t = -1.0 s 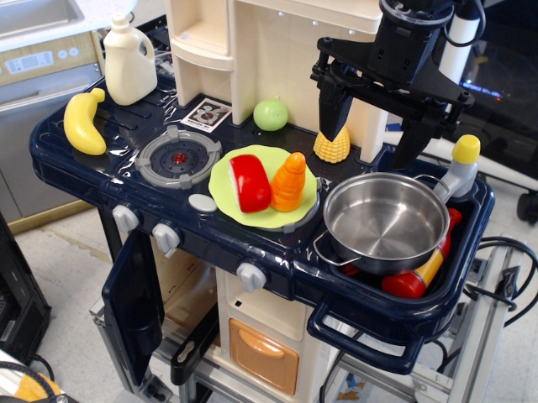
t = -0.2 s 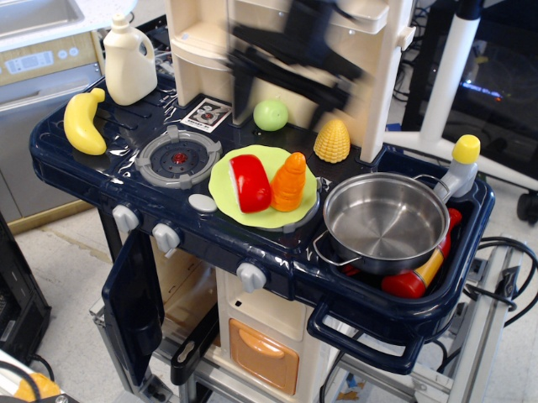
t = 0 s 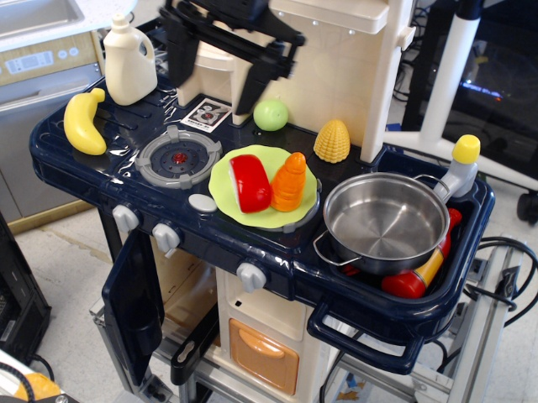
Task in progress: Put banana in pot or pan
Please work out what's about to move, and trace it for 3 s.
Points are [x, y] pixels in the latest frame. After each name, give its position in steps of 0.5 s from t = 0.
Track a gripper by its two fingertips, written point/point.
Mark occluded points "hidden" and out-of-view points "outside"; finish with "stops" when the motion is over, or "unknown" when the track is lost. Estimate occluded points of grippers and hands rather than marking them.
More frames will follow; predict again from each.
yellow toy banana: [82, 123] [82, 123] [82, 123] [75, 124] [82, 133] [168, 114] [255, 96]
black robot gripper: [178, 86]/[240, 114] [75, 73]/[131, 99] [31, 89]/[84, 106] [50, 116]/[99, 124] [66, 132]/[100, 139] [144, 117]/[186, 119] [223, 102]/[272, 99]

